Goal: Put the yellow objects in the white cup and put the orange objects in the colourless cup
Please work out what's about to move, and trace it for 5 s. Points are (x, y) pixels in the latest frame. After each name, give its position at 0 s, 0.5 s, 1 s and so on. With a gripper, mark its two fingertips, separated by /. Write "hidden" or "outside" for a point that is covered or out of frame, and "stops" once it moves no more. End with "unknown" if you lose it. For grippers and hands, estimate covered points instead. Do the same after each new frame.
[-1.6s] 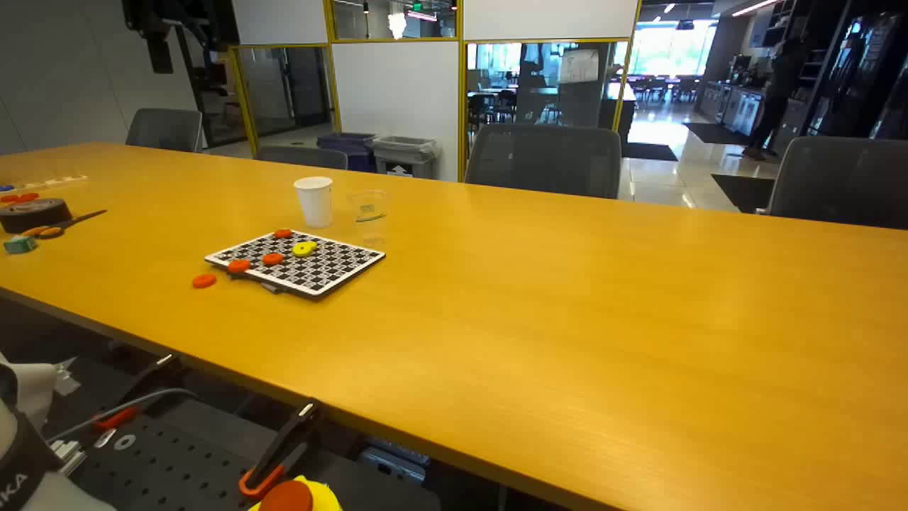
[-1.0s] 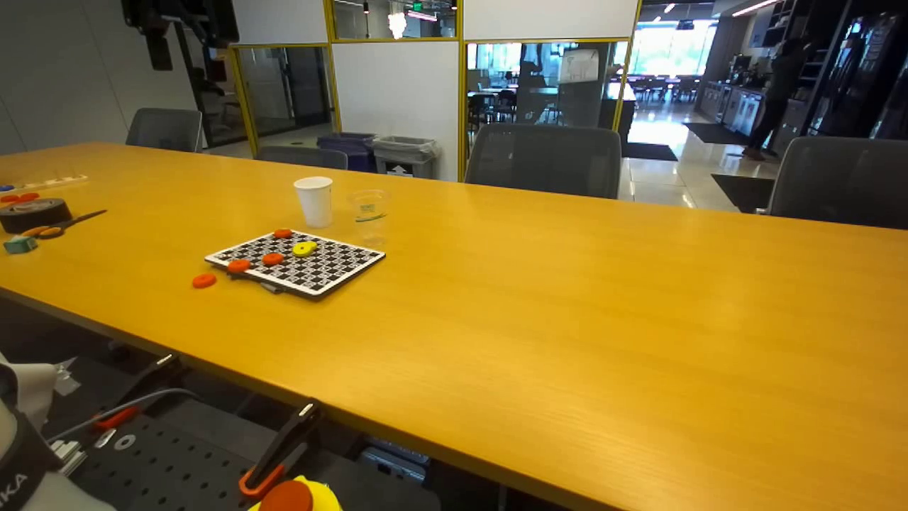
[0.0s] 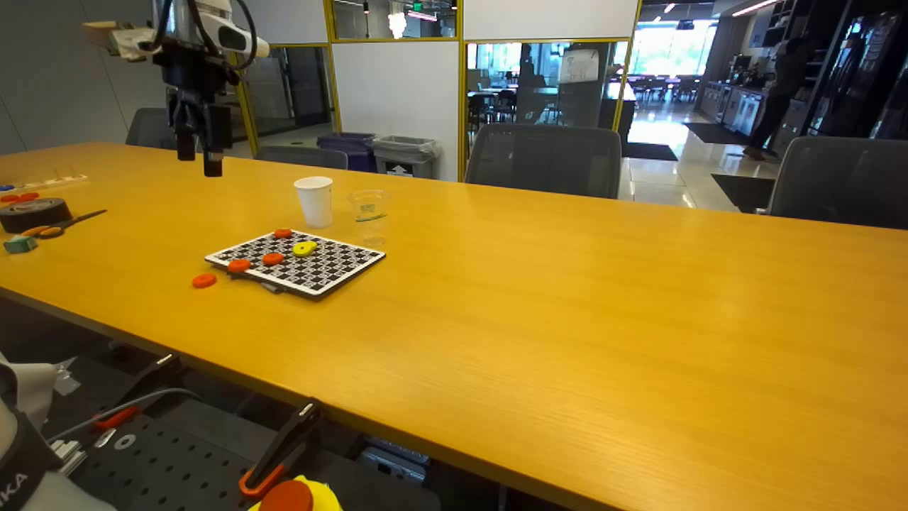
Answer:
orange disc: (272, 258) (272, 258) (272, 258) (272, 258) (272, 258) (272, 258) (272, 258) (272, 249) (271, 239) (283, 202) (319, 170)
gripper: (215, 176)/(190, 162) (210, 212)/(188, 198) (234, 230)/(212, 220) (263, 240)/(242, 228) (277, 255)/(257, 242) (283, 260)/(264, 247) (285, 264)/(268, 251) (283, 262)/(274, 255) (280, 255)/(272, 249) (288, 202)/(279, 196) (332, 166)/(321, 162)

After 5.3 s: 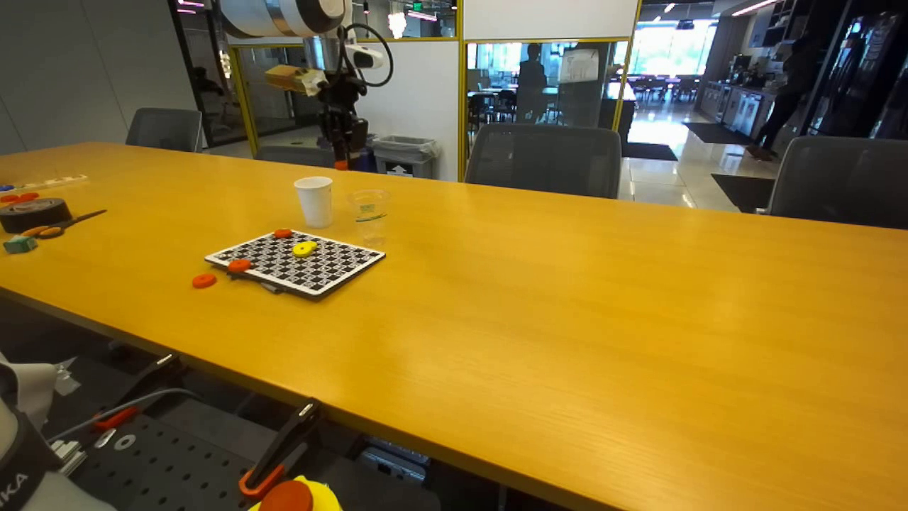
orange disc: (343, 165) (353, 184) (363, 204) (371, 227) (373, 240) stops
gripper: (354, 169)/(343, 165) (371, 186)/(359, 182) (375, 192)/(362, 187) (379, 185)/(353, 177) (337, 174)/(310, 167) (294, 200)/(263, 191) (298, 226)/(265, 218) (313, 242)/(279, 237) (319, 247)/(285, 242) (324, 250)/(290, 246) (325, 252)/(290, 247)

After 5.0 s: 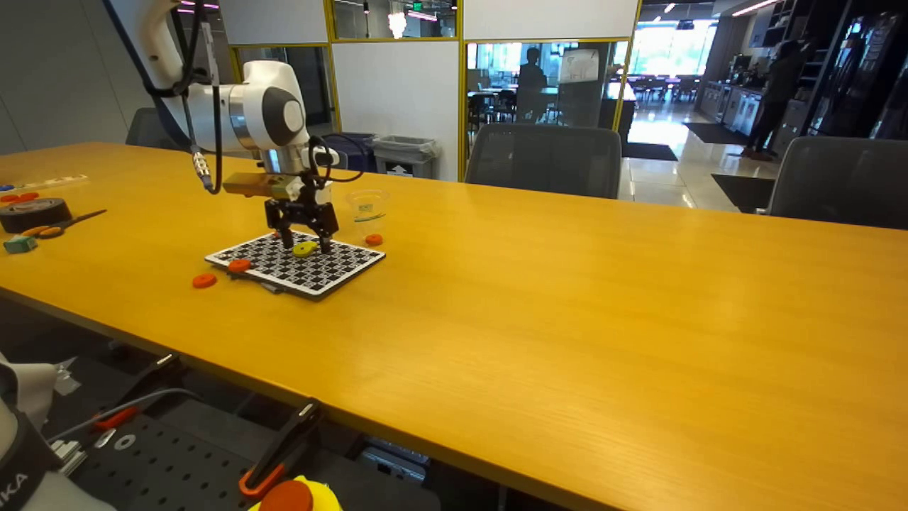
yellow disc: (304, 248) (304, 249) (304, 251) (279, 210) (282, 194) (291, 184) (301, 174) hidden hidden hidden hidden
gripper: (325, 252)/(290, 247) (318, 253)/(298, 251) (314, 252)/(299, 250) (295, 214)/(279, 213) (276, 169)/(260, 169) (294, 167)/(278, 168) (313, 174)/(297, 174) (321, 176)/(302, 177) (325, 166)/(290, 168) (296, 165)/(259, 167) (283, 186)/(246, 185)

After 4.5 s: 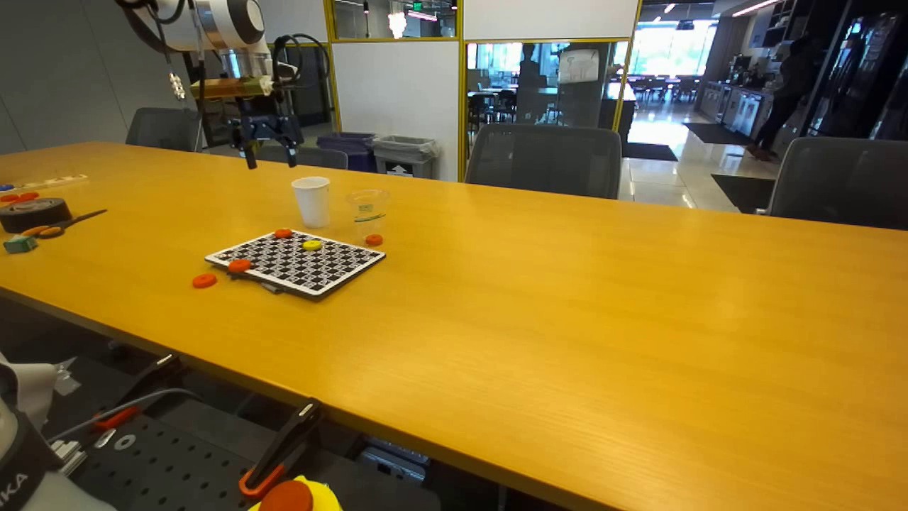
yellow disc: (312, 244) (312, 244) (312, 244) (312, 244) (312, 244) (312, 244) (312, 244) (309, 243) (290, 210) (285, 177) hidden
gripper: (294, 166)/(257, 168) (284, 188)/(247, 187) (310, 219)/(276, 215) (322, 241)/(289, 234) (323, 247)/(291, 239) (327, 247)/(296, 238) (326, 249)/(303, 243) (322, 247)/(308, 243) (301, 213)/(287, 210) (295, 174)/(280, 172) (308, 174)/(294, 172)

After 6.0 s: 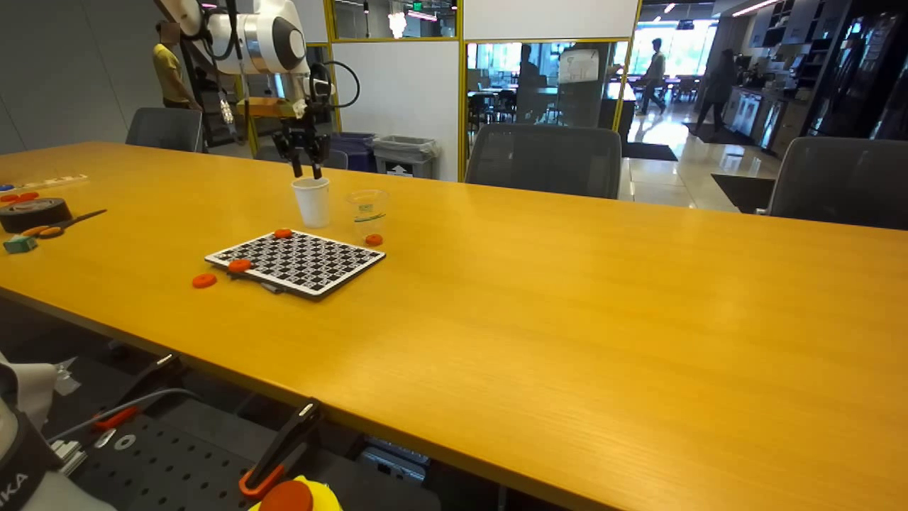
orange disc: (282, 233) (282, 233) (282, 233) (282, 233) (282, 233) (282, 233) (282, 233) (282, 233) (284, 222) (287, 208) (289, 195)
gripper: (319, 177)/(301, 176) (317, 169)/(286, 167) (280, 175)/(249, 174) (269, 207)/(238, 205) (289, 226)/(259, 223) (298, 234)/(269, 229) (299, 232)/(271, 227) (298, 235)/(275, 230) (295, 234)/(282, 231) (292, 226)/(280, 222) (299, 198)/(286, 195)

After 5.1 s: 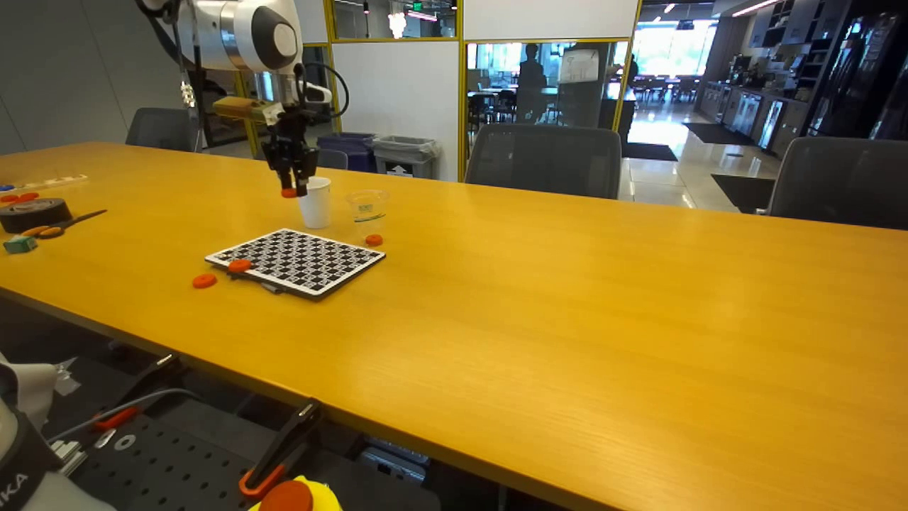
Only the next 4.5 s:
orange disc: (289, 193) (324, 186) (345, 186) (355, 189) (363, 213) (367, 233) stops
gripper: (303, 195)/(290, 192) (343, 187)/(329, 184) (359, 189)/(346, 186) (367, 193)/(354, 190) (377, 193)/(362, 189) (377, 185)/(348, 179) (306, 189)/(277, 183) (241, 215)/(213, 206) (233, 242)/(205, 231) (244, 258)/(218, 245)

